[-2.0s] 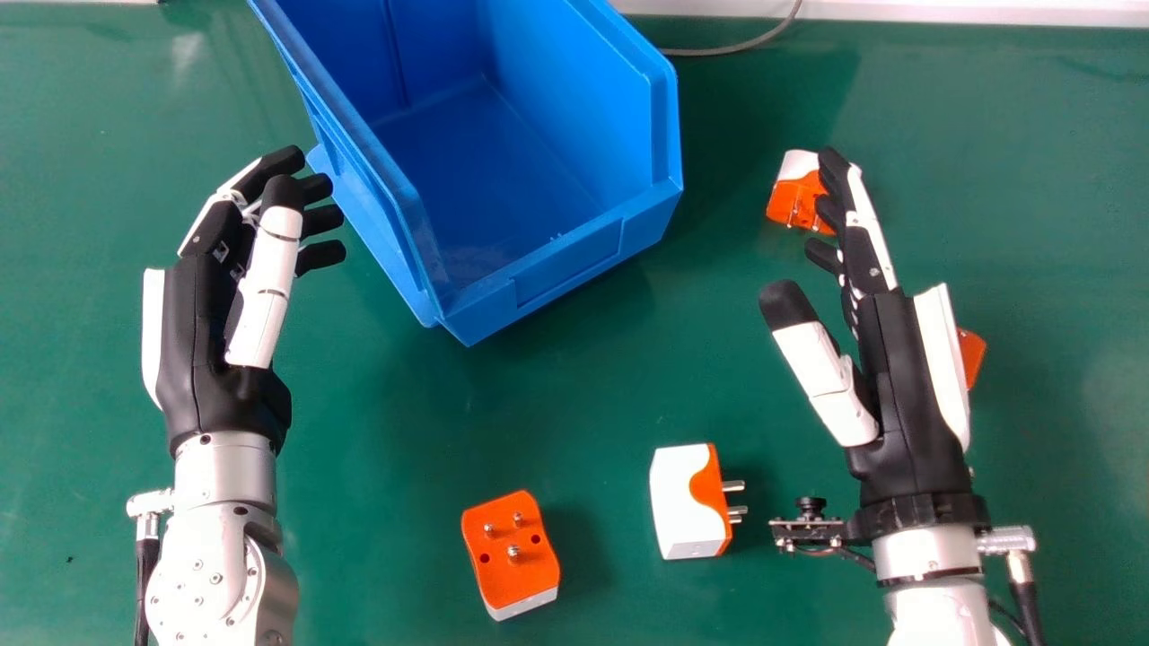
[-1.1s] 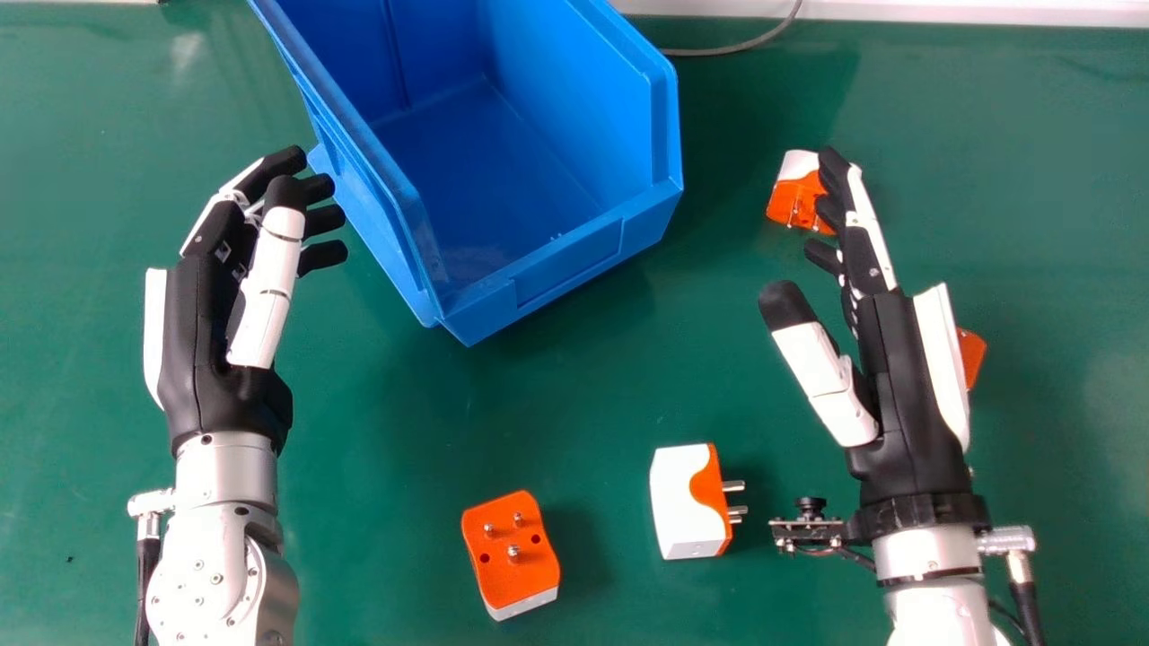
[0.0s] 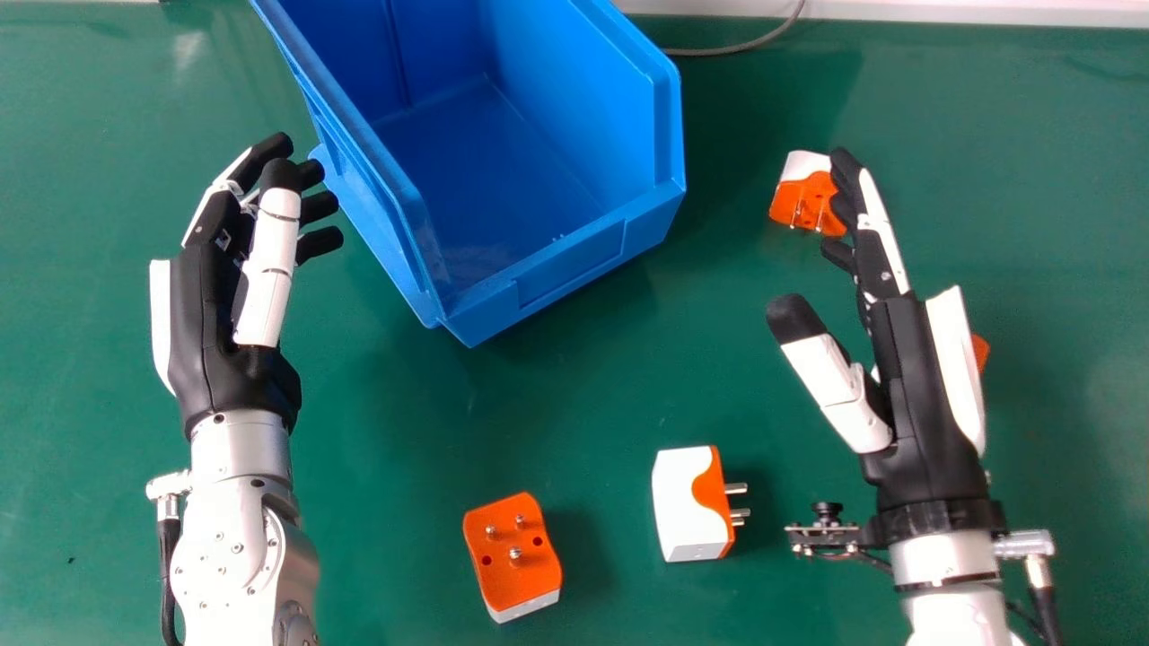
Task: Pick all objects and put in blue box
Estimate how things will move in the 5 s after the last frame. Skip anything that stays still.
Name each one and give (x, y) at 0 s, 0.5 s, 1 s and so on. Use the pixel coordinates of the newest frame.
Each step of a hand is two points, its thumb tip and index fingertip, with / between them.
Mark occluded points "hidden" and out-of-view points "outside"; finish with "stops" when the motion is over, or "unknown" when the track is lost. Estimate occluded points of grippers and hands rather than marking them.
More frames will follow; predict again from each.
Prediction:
right robot hand: (783, 307)/(838, 156) (745, 353)/(776, 158) (715, 429)/(704, 219) (713, 498)/(674, 264) (695, 550)/(635, 303) (691, 589)/(607, 334) (724, 617)/(619, 362) (738, 637)/(627, 398) (741, 641)/(637, 409) (738, 640)/(628, 414) (731, 630)/(624, 411)

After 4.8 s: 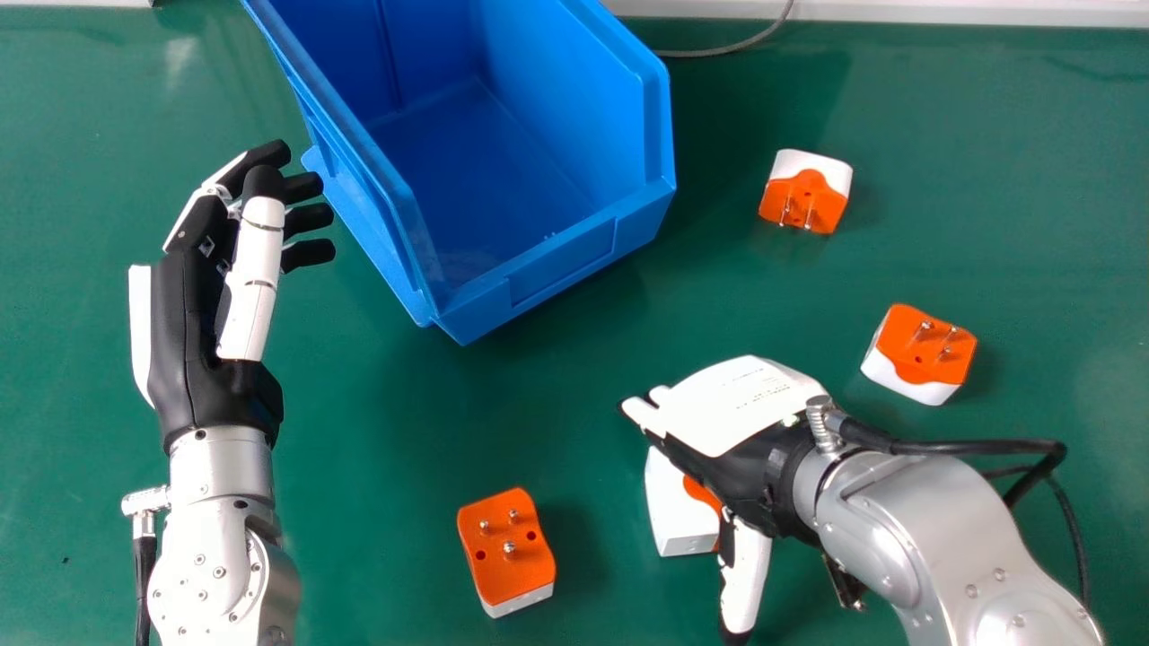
white and orange plug adapter: (691, 502) (691, 502) (682, 492) (673, 488) (664, 493) (652, 479) (637, 452) (630, 400) (632, 309) (595, 195) (562, 139)
right robot hand: (734, 633)/(625, 411) (727, 624)/(623, 411) (708, 587)/(613, 399) (691, 568)/(606, 406) (676, 574)/(605, 443) (655, 561)/(597, 440) (630, 536)/(583, 412) (611, 484)/(575, 355) (599, 394)/(577, 256) (559, 283)/(537, 135) (538, 222)/(500, 84)

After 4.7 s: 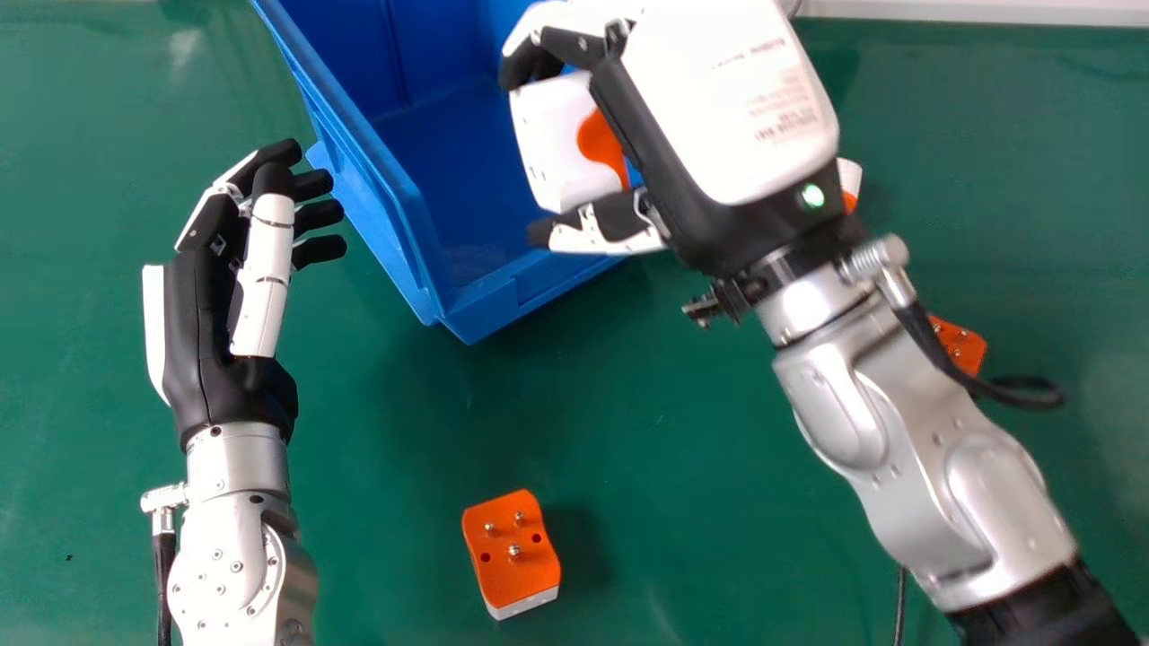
white and orange plug adapter: (571, 144) (556, 136) (541, 129) hidden hidden hidden hidden hidden (474, 194) stops
left robot hand: (275, 172)/(293, 149) (274, 176)/(293, 153) (273, 180)/(293, 158) (276, 184)/(294, 165) (280, 185)/(297, 165) stops
right robot hand: (535, 233)/(510, 81) (540, 214)/(494, 86) (546, 194)/(478, 91) (559, 212)/(471, 135) (571, 217)/(474, 146) (571, 210)/(470, 136) (570, 202)/(468, 108) (564, 209)/(461, 65) (557, 216)/(455, 21) (548, 259)/(489, 3) (538, 325)/(549, 1)

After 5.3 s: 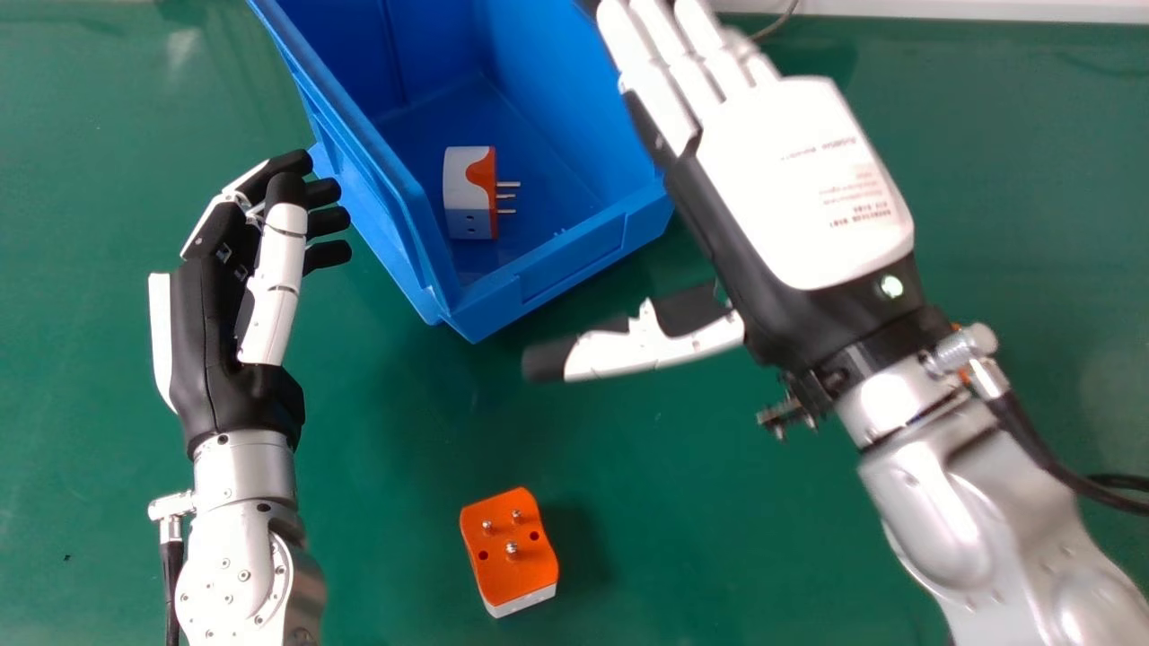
left robot hand: (287, 181)/(303, 160) (283, 179)/(300, 158) (279, 177)/(296, 156) (276, 176)/(294, 155) (276, 177)/(293, 156) (275, 178)/(292, 156) (273, 178)/(290, 157) (271, 176)/(289, 157) stops
right robot hand: (531, 364)/(585, 0) (565, 455)/(565, 103) (599, 547)/(545, 206) (613, 610)/(520, 286) (598, 633)/(487, 334) (580, 644)/(460, 367) (556, 644)/(443, 380) (548, 644)/(434, 406) (554, 644)/(431, 447) (553, 644)/(427, 470) (548, 644)/(427, 470)

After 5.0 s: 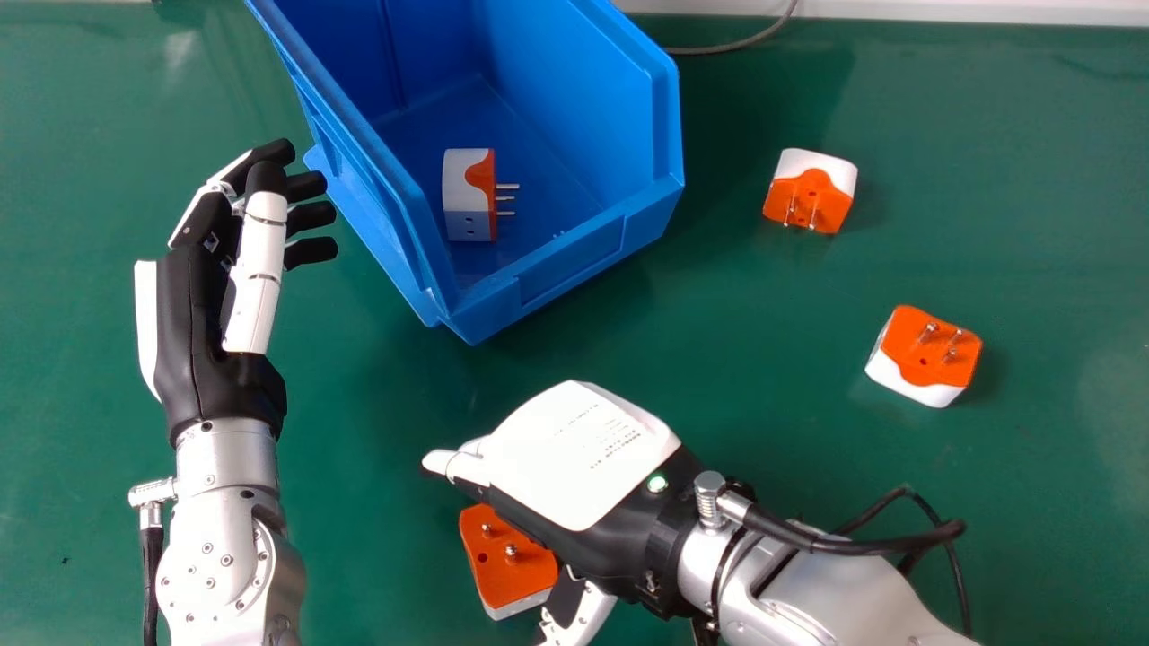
white and orange plug adapter: (510, 554) (510, 554) (510, 554) (510, 554) (508, 554) (501, 551) (504, 554) (506, 558) (508, 560) (512, 556) (523, 477)
right robot hand: (548, 644)/(427, 470) (548, 644)/(429, 480) (548, 644)/(430, 490) (548, 644)/(436, 499) (546, 644)/(441, 509) (537, 644)/(436, 526) (526, 641)/(440, 531) (516, 639)/(443, 535) (510, 637)/(447, 538) (510, 635)/(449, 535) (507, 556)/(461, 445)

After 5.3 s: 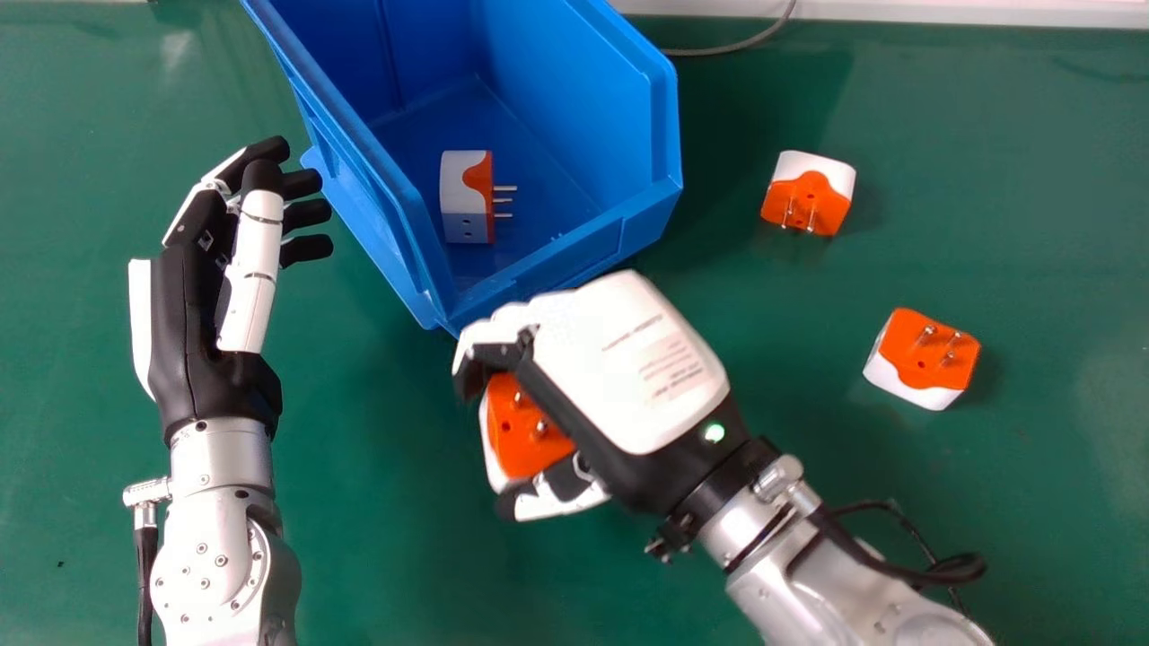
white and orange plug adapter: (530, 429) (587, 305) (612, 260) (578, 215) (543, 169) (513, 130) (505, 119) (513, 125) (503, 130) (492, 136) hidden
left robot hand: (262, 167)/(280, 145) (264, 163)/(282, 144) (271, 170)/(289, 149) (270, 181)/(289, 160) (269, 192)/(289, 171) (267, 202)/(289, 181) (267, 206)/(289, 186) (265, 212)/(288, 193) (268, 213)/(291, 196) stops
right robot hand: (505, 508)/(469, 391) (548, 389)/(526, 253) (564, 345)/(557, 203) (538, 298)/(519, 166) (512, 252)/(482, 128) (493, 211)/(450, 96) (501, 192)/(441, 87) (514, 192)/(445, 98) (507, 193)/(432, 96) (500, 194)/(420, 94) (506, 194)/(384, 54)

